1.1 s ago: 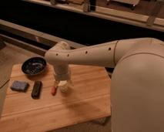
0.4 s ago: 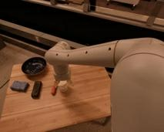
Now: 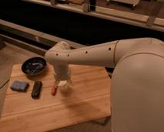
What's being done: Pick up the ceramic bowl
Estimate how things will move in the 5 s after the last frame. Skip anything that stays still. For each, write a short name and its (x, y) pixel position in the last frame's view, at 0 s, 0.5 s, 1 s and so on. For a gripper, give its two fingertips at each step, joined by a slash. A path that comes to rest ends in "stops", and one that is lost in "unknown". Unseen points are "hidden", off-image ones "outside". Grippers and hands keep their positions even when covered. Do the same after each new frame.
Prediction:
robot's right gripper: (57, 87)/(73, 85) (57, 87)/(73, 85) (57, 87)/(73, 85) (57, 87)/(73, 85) (49, 79)/(66, 78) (44, 76)/(60, 73) (36, 76)/(51, 72) (28, 77)/(44, 71) (29, 74)/(45, 69) (31, 69)/(47, 69) (32, 68)/(47, 69)

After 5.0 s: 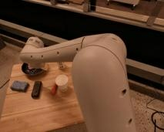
black ceramic bowl: (34, 67) (34, 67) (34, 67) (34, 67) hidden hidden (34, 67) (34, 67) (33, 67) (29, 69) (24, 70)
robot's right gripper: (32, 68)/(47, 69) (28, 66)/(43, 66) (27, 66)/(42, 64) (35, 65)/(48, 62) (33, 68)/(45, 64) (36, 68)/(48, 65) (36, 69)/(49, 67) (40, 68)/(52, 67) (41, 71)/(47, 70) (42, 71)/(43, 71) (36, 66)/(37, 66)

